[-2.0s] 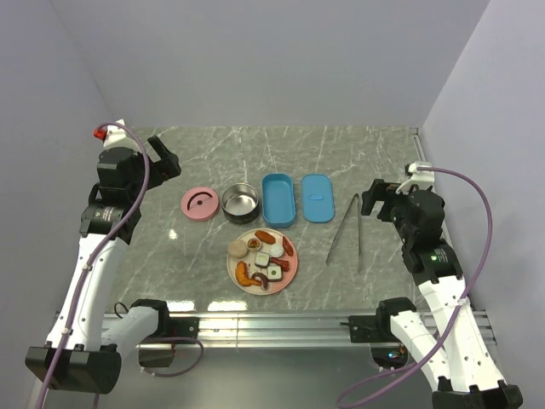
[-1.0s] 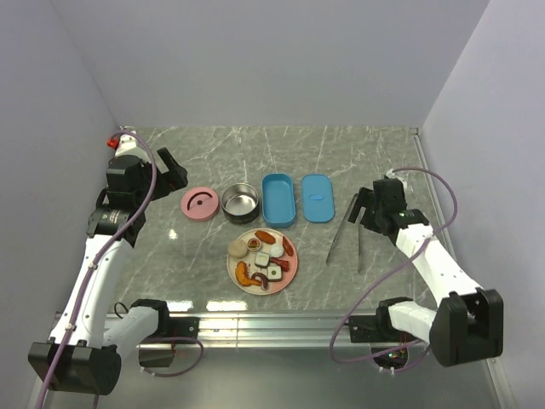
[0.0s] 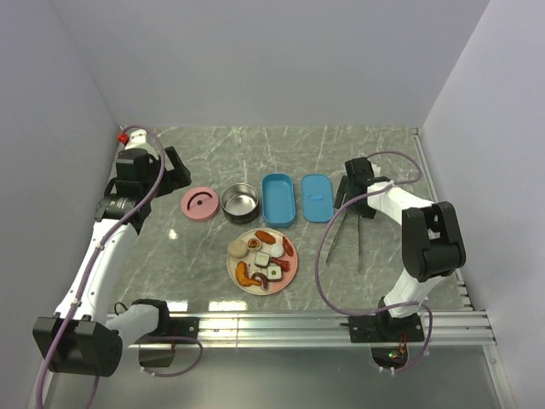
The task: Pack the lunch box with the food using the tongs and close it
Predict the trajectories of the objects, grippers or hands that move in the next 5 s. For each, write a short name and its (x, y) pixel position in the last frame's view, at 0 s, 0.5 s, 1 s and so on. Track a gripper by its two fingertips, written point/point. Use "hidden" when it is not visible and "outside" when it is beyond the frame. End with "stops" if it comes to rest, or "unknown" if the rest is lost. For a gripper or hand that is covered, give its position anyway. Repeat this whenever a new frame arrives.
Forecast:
metal tongs: (350, 232) (350, 227) (352, 216) (354, 206) (352, 201) (328, 203) (312, 209) (307, 215) (304, 217) stops
robot's left gripper: (160, 181)/(189, 172) (160, 181)/(188, 172) (155, 181)/(184, 171) (155, 183)/(184, 172) (155, 187)/(183, 175) (153, 194)/(182, 183) stops
robot's right gripper: (341, 208)/(362, 215) (346, 214)/(356, 217) (348, 206)/(356, 208) (356, 189)/(365, 191) (352, 189)/(363, 191) (322, 192)/(333, 191) (303, 199)/(314, 196) (301, 210)/(312, 207) (297, 212)/(307, 208) (292, 216)/(300, 213) (294, 215)/(300, 212)

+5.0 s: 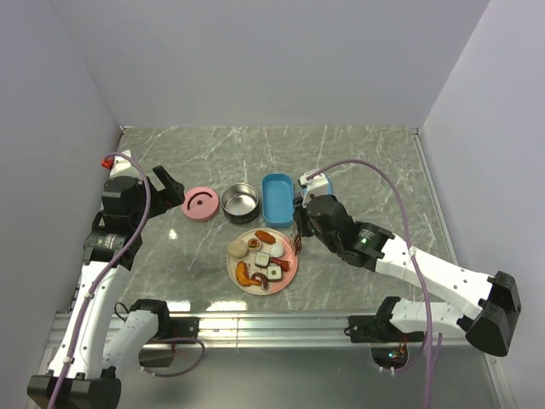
metal tongs: (301, 219) (292, 195) (268, 180) (246, 171) (239, 172) (244, 173) (265, 186) (277, 206) (281, 215) stops
reddish-brown meat slice: (296, 245) (289, 222) (269, 206) (246, 197) (241, 201) (236, 207) stops
robot's right gripper: (294, 214)/(301, 212) (286, 191)/(293, 188) (265, 175)/(271, 172) (240, 165)/(246, 162) (232, 166)/(245, 161) (235, 164)/(248, 159) (254, 180)/(266, 175) (268, 202)/(280, 198) (275, 209)/(286, 205) (274, 211)/(286, 208) (275, 214)/(284, 211)

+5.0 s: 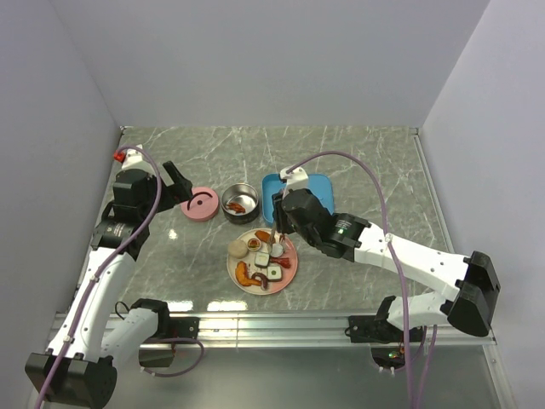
metal tongs: (280, 218) (280, 209) (260, 184) (246, 166) (243, 164) (247, 166) (261, 195) (265, 215) (265, 226) stops
round white food piece: (277, 251) (281, 239) (263, 211) (251, 194) (248, 202) stops
robot's right gripper: (275, 214)/(284, 211) (278, 207)/(287, 203) (257, 178)/(266, 175) (243, 160)/(251, 157) (238, 160)/(250, 155) (241, 162)/(253, 157) (262, 185)/(274, 180) (257, 209)/(268, 204) (257, 221)/(269, 215) (254, 226)/(265, 220) (257, 227)/(264, 223)

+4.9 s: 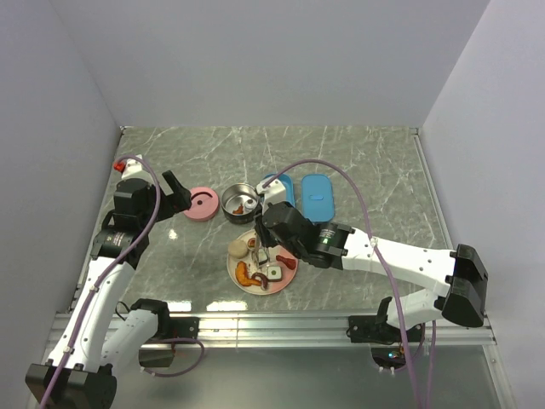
metal tongs: (263, 232) (267, 213) (270, 197) (274, 181) (274, 181) (274, 181) (275, 202) (277, 230) (275, 238) (276, 242) (277, 245)
square sushi roll with pale centre: (262, 257) (267, 241) (272, 225) (277, 210) (274, 213) (273, 214) hidden hidden hidden hidden (273, 214)
robot's left gripper: (161, 202)/(189, 192) (162, 204)/(190, 193) (163, 204)/(191, 194) (164, 205)/(193, 195) (165, 204)/(193, 195) (165, 204)/(193, 194) (164, 204)/(193, 194) (166, 207)/(194, 197) (169, 209)/(197, 200) stops
robot's right gripper: (257, 227)/(264, 223) (263, 210)/(271, 207) (278, 177)/(286, 175) (273, 176)/(281, 174) (271, 177)/(281, 174) (270, 177)/(283, 173) (260, 186)/(274, 182) (270, 224)/(282, 220) (268, 233)/(281, 229) (271, 233)/(284, 230) (273, 235)/(286, 232)

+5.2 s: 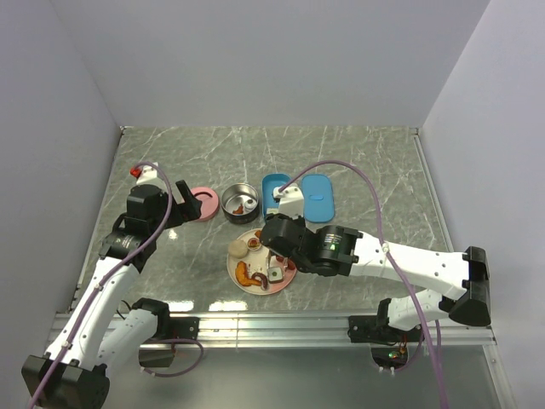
metal tongs: (277, 245) (273, 245) (274, 224) (277, 195) (279, 166) (281, 166) (263, 195) (244, 214) (238, 218) (234, 221) (230, 222)
square sushi roll with green centre: (275, 274) (275, 274) (276, 254) (277, 225) (278, 197) (278, 196) hidden hidden hidden hidden (278, 196)
robot's right gripper: (272, 235)/(285, 232) (272, 237)/(282, 234) (268, 217)/(277, 214) (279, 171)/(288, 170) (278, 156)/(284, 155) (280, 160)/(286, 159) (257, 193)/(263, 191) (239, 208)/(250, 203) (226, 214)/(237, 206) (221, 223)/(229, 217) (224, 218)/(229, 214)

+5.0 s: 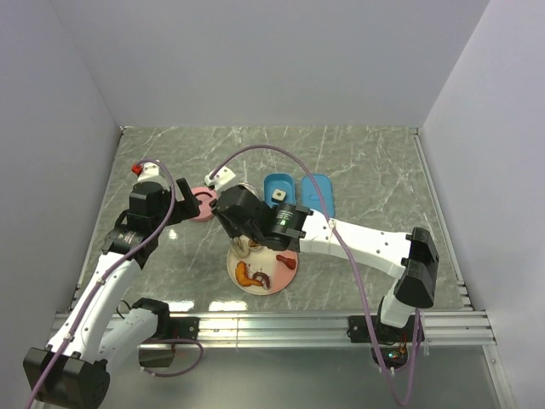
metal tongs: (230, 223) (229, 207) (240, 168) (232, 164) (233, 164) (235, 162) (256, 187) (258, 207) (252, 214) stops
beige steamed bun: (239, 249) (239, 232) (246, 193) (239, 191) (239, 195) (232, 203) stops
robot's right gripper: (224, 219)/(229, 214) (224, 204)/(229, 200) (240, 159)/(245, 157) (230, 159)/(235, 157) (229, 161)/(237, 157) (230, 159)/(239, 155) (253, 183)/(264, 179) (250, 200)/(263, 194) (246, 208)/(258, 202) (243, 209)/(255, 204) (246, 208)/(254, 204)

